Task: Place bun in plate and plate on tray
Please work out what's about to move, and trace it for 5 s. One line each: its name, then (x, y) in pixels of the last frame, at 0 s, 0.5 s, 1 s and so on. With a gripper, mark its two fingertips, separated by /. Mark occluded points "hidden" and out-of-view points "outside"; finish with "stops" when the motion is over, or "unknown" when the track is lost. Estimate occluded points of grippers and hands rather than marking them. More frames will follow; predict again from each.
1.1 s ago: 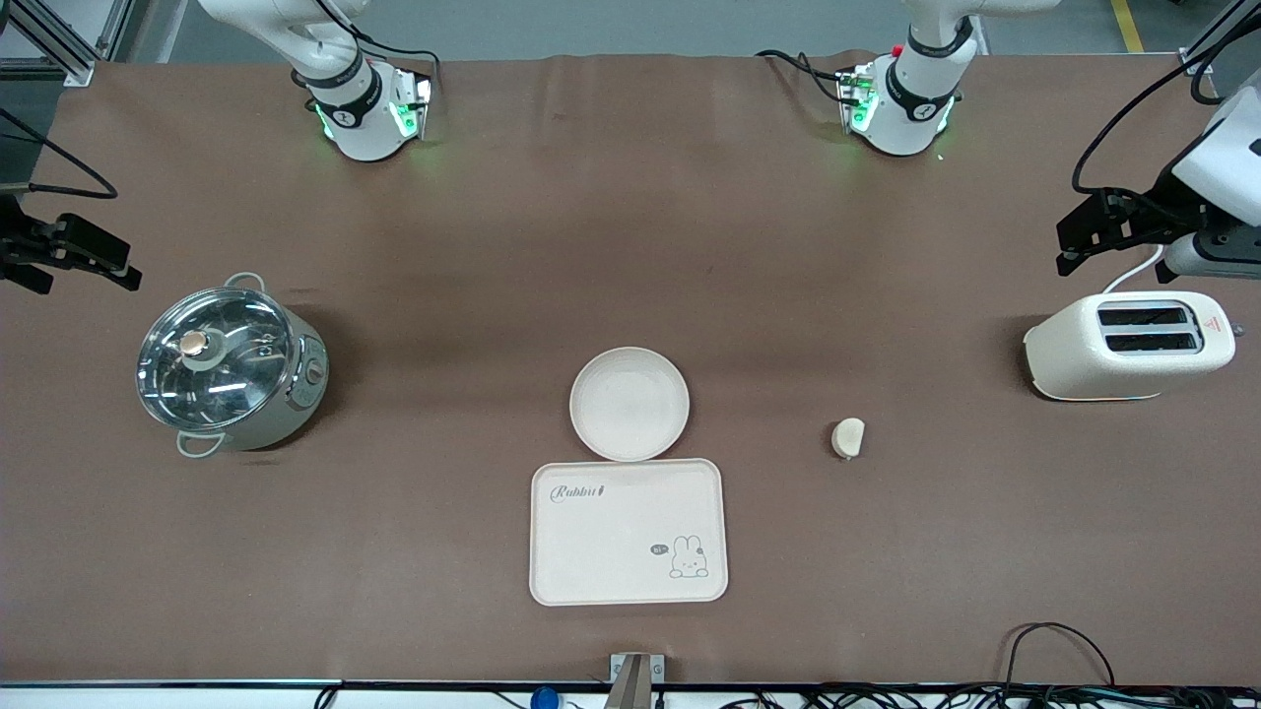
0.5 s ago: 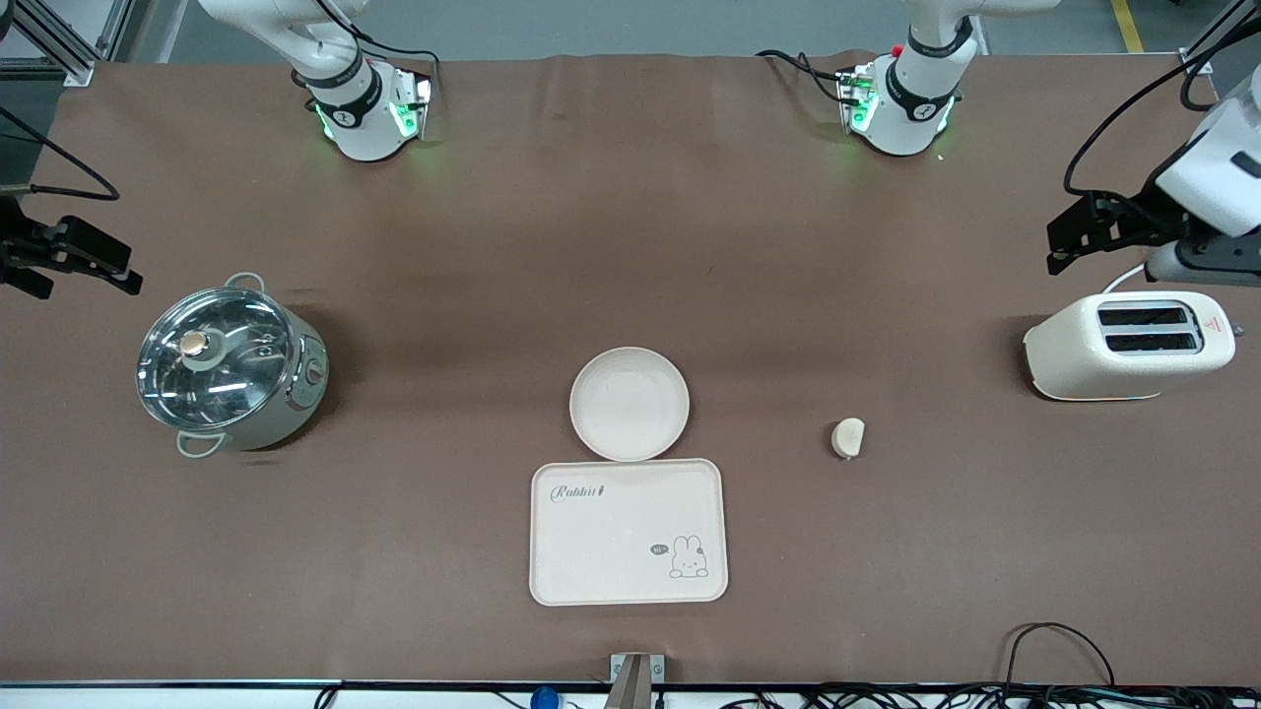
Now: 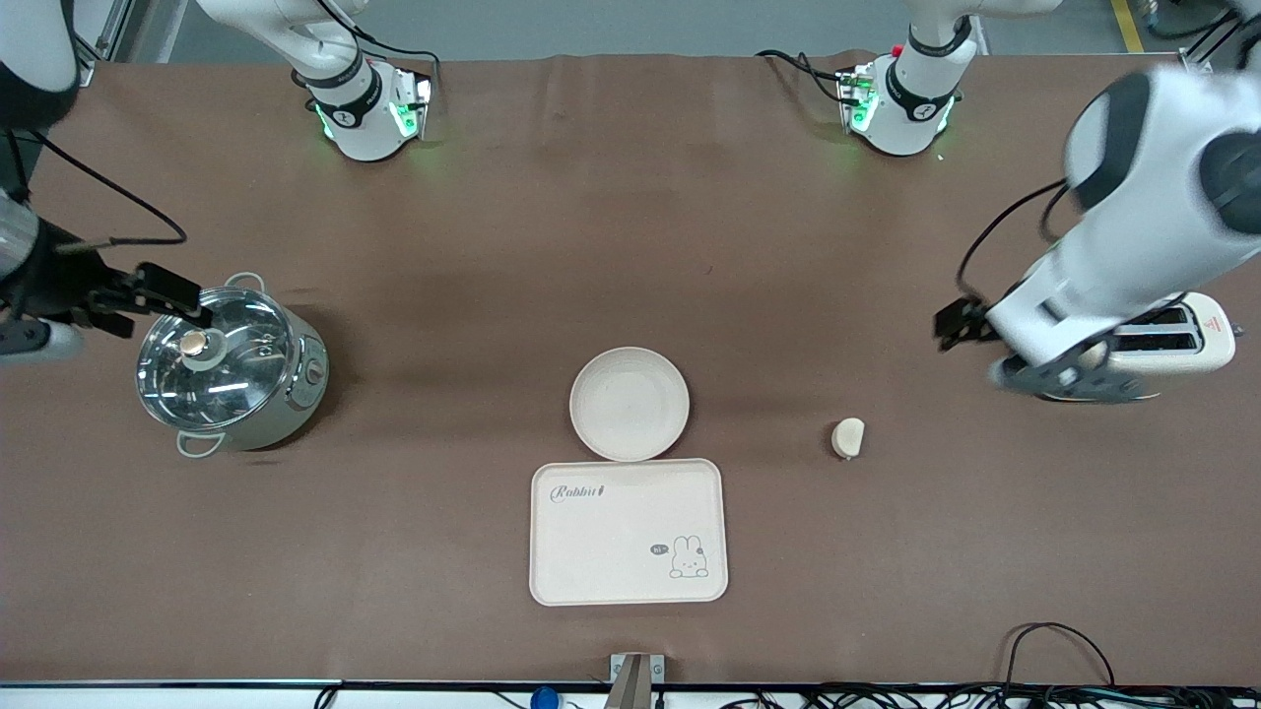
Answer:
small pale bun: (847, 437) (847, 437) (847, 437) (847, 437) (831, 435) (775, 425) (674, 398) (662, 400) (662, 400) (665, 407) (666, 449)
round cream plate: (628, 404) (628, 404) (628, 404) (628, 404) (628, 404) (628, 404) (628, 404) (628, 403) (628, 402) (631, 409) (630, 447)
robot's left gripper: (947, 344)/(1021, 354) (851, 429)/(909, 440) (830, 424)/(879, 437) (845, 432)/(862, 436) (843, 435)/(846, 436) (772, 418)/(775, 418) (670, 394)/(673, 393) (648, 407)/(677, 399) (729, 414)/(789, 417) (930, 402)/(1004, 404) (1034, 300)/(1117, 297)
robot's right gripper: (134, 330)/(206, 321) (247, 401)/(311, 393) (363, 420)/(420, 421) (455, 407)/(506, 413) (527, 388)/(576, 394) (544, 389)/(590, 393) (548, 391)/(589, 394) (560, 393)/(586, 395) (574, 398)/(577, 398) (576, 401)/(579, 401) (571, 431)/(574, 432)

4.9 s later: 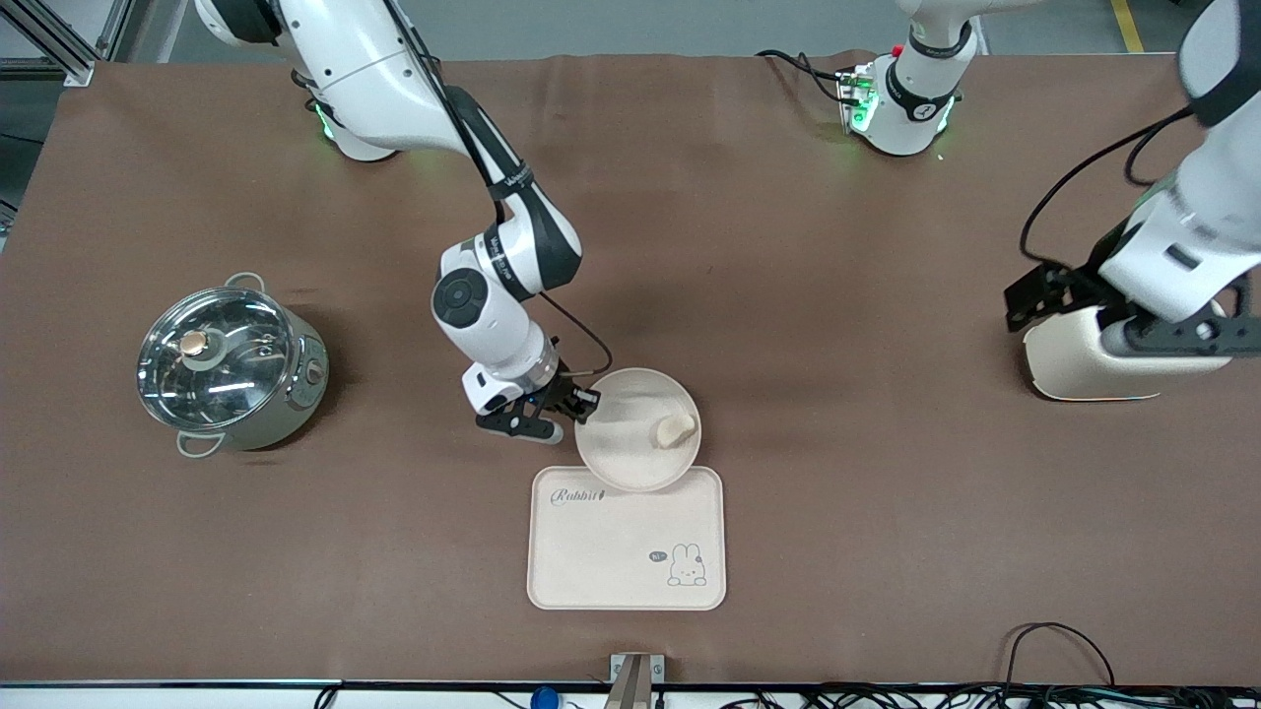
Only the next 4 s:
small pale bun: (674, 429) (646, 499) (639, 555) (644, 553) stops
round cream plate: (638, 429) (608, 495) (600, 551) (606, 549) stops
robot's left gripper: (1014, 324)/(1097, 324) (1047, 273)/(1132, 270) (1064, 280)/(1146, 276) stops
robot's right gripper: (580, 418)/(583, 419) (548, 481)/(551, 482) (545, 533)/(548, 534) (555, 530)/(557, 531) (556, 524)/(569, 529) (533, 508)/(577, 526) (425, 483)/(476, 505) (171, 399)/(235, 413) outside/(52, 300)

